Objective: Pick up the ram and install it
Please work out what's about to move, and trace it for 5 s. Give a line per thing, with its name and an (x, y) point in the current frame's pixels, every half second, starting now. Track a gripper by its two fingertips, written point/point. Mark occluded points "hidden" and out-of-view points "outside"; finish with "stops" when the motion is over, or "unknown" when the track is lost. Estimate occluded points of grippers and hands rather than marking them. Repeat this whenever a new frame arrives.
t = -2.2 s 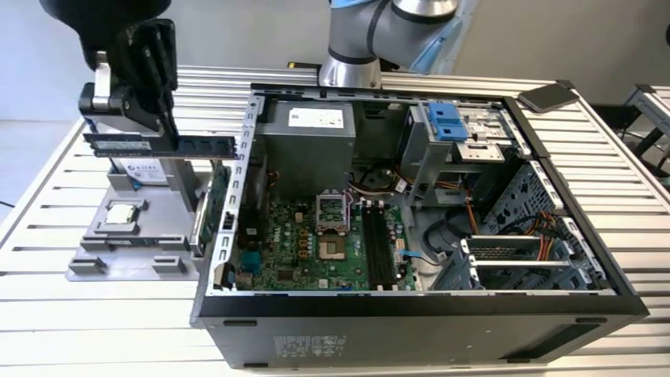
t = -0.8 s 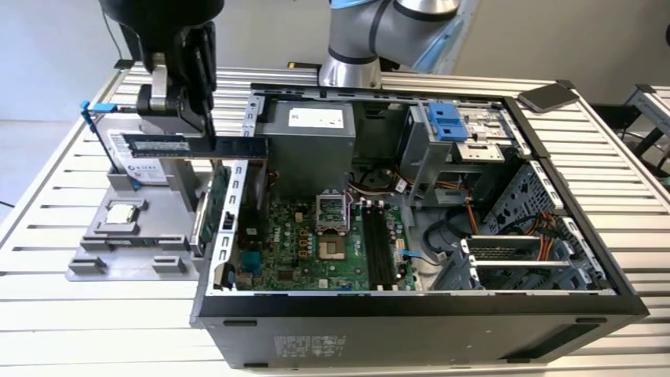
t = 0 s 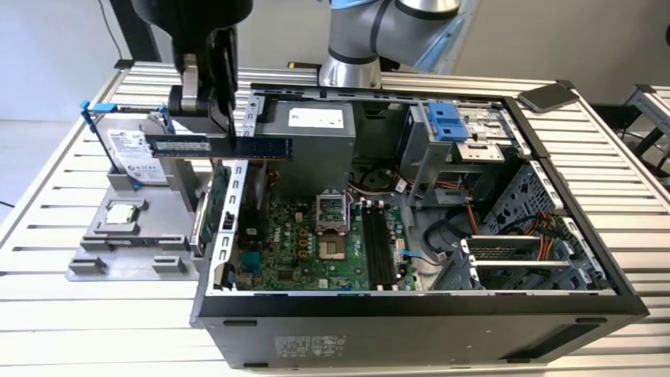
RAM stick: (220, 148) (231, 148) (242, 148) (253, 148) (265, 149) (274, 149) (284, 149) (294, 149) (306, 149) (317, 150) (331, 150)
gripper: (227, 145)/(227, 145) (239, 145)/(239, 145) (250, 146)/(250, 146) (261, 146)/(261, 146) (271, 146)/(271, 146) (280, 146)/(280, 146) (288, 146)/(288, 146) (301, 147)/(301, 147) (313, 147)/(313, 147) (323, 148)/(323, 148) (337, 148)/(337, 148)

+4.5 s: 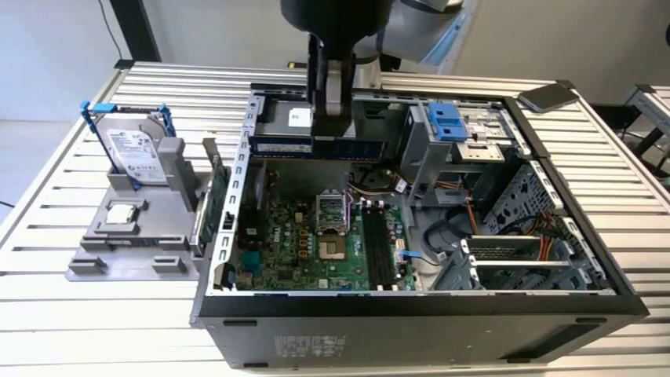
RAM stick: (317, 150) (331, 150) (344, 150) (358, 151) (372, 151) (385, 151) (399, 151) (411, 151) (420, 151) (429, 152) (439, 152)
gripper: (323, 148)/(323, 148) (337, 148)/(337, 148) (351, 148)/(351, 148) (364, 148)/(364, 148) (377, 149)/(377, 149) (390, 149)/(390, 149) (403, 149)/(403, 149) (416, 149)/(416, 149) (428, 149)/(428, 149) (439, 150)/(439, 150) (442, 150)/(442, 150)

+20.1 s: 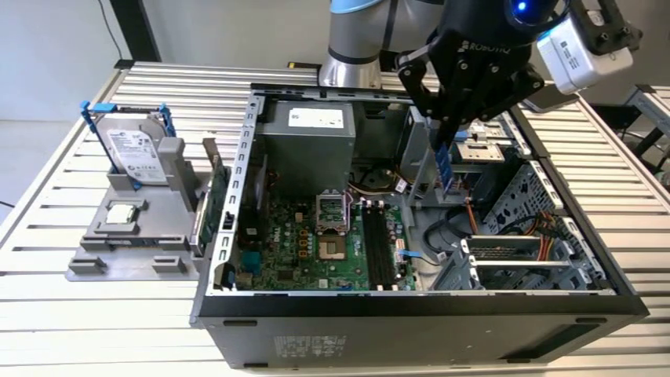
RAM stick: (439, 142) (439, 142) (438, 143) (438, 143) (437, 145) (436, 148) (435, 151) stops
gripper: (439, 143)/(439, 143) (439, 143)/(439, 143) (439, 143)/(439, 143) (439, 144)/(439, 144) (438, 146)/(438, 146) (437, 149)/(437, 149) (436, 152)/(436, 152) stops

